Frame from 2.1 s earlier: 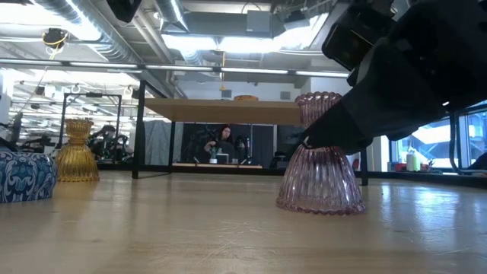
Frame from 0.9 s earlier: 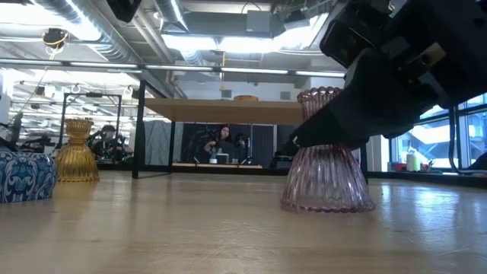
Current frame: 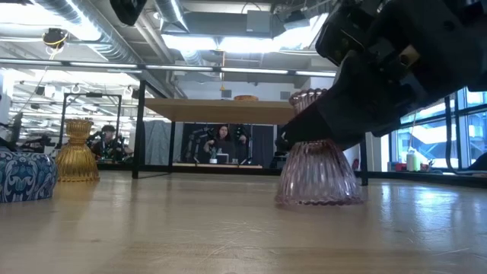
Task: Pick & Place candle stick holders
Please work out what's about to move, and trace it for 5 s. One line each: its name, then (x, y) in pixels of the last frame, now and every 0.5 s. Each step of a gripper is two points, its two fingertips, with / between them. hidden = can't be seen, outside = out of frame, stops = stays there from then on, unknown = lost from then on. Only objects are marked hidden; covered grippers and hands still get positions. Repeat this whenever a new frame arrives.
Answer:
pink ribbed glass candle holder: (318, 148) (297, 117) (275, 95) (272, 62) (285, 43) (296, 50) (302, 71) (296, 83) (297, 89) stops
robot's right gripper: (277, 139)/(275, 148) (252, 94)/(253, 107) (237, 71)/(239, 84) (242, 36)/(246, 47) (262, 24)/(265, 32) (275, 47)/(279, 52) (284, 72)/(289, 76) (277, 83)/(282, 86) (281, 89)/(286, 91) stops

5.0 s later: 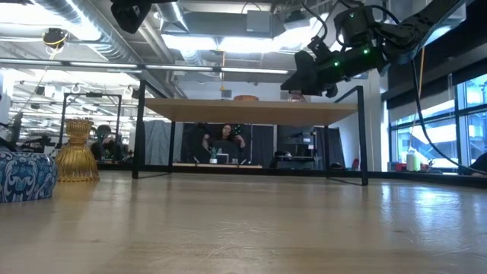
robot's right gripper: (279, 89)/(288, 94) (278, 89)/(289, 93) (277, 89)/(290, 94) (276, 88)/(288, 93) (282, 93)/(297, 95) (286, 95)/(301, 96) (285, 92)/(301, 92) (287, 91)/(303, 90) (286, 91)/(303, 91) (288, 91)/(305, 89) (288, 61)/(299, 68)

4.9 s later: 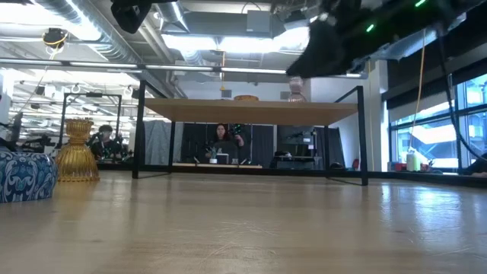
blue and white patterned candle holder: (20, 177) (20, 177) (20, 177) (20, 177) (20, 177) (20, 177) (28, 177) (46, 176) (65, 176) (81, 176) (96, 177)
robot's left gripper: outside outside outside outside (105, 64)/(103, 61) outside outside (30, 155)/(25, 153) (16, 162)/(12, 162) (75, 158)/(72, 157) (54, 162)/(51, 162)
robot's right gripper: (286, 74)/(300, 77) outside/(320, 30) outside/(309, 7) (298, 48)/(285, 89) (282, 63)/(273, 100) (284, 70)/(274, 103) (288, 68)/(275, 104) (289, 69)/(275, 104) (290, 74)/(278, 111) (291, 75)/(278, 111) (296, 72)/(279, 112)

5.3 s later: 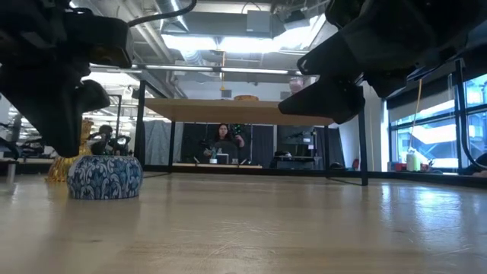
blue and white patterned candle holder: (105, 177) (119, 178) (141, 178) (175, 178) (208, 179) (228, 179) (228, 179) (226, 179) (227, 179) (230, 178) (205, 142)
robot's left gripper: (73, 154)/(70, 153) (71, 168)/(68, 168) (100, 193)/(97, 193) (188, 171)/(187, 171) (187, 145)/(185, 144) (205, 75)/(202, 72) outside outside outside outside outside
robot's right gripper: (296, 72)/(280, 112) (296, 72)/(280, 112) (297, 73)/(280, 113) (301, 90)/(284, 123) (286, 137)/(287, 146) (260, 148)/(268, 160) (231, 169)/(242, 173) (209, 189)/(224, 190) (194, 192)/(212, 193) (197, 194)/(211, 196) (174, 167)/(192, 180)

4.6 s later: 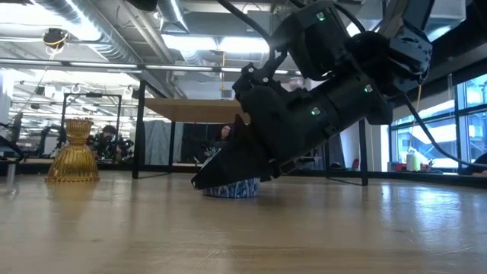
blue and white patterned candle holder: (231, 177) (199, 133) (167, 88) (176, 81) (183, 67) (186, 76) (187, 85) (187, 92) stops
robot's right gripper: (196, 192)/(210, 195) (162, 155)/(182, 169) (135, 92)/(155, 101) (152, 82)/(167, 92) (160, 68)/(175, 76) (165, 80)/(180, 88) (166, 92)/(181, 98) (165, 93)/(181, 100) (162, 87)/(178, 94) (164, 77)/(183, 81) (171, 19)/(188, 29)

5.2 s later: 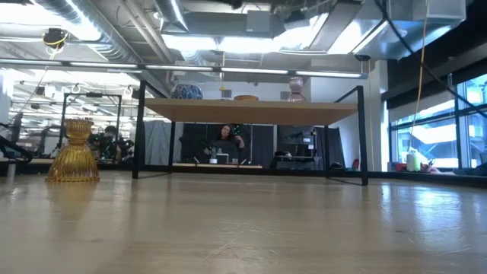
robot's right gripper: outside outside outside outside outside/(314, 1) outside/(315, 6) outside/(315, 10) outside/(315, 14) stops

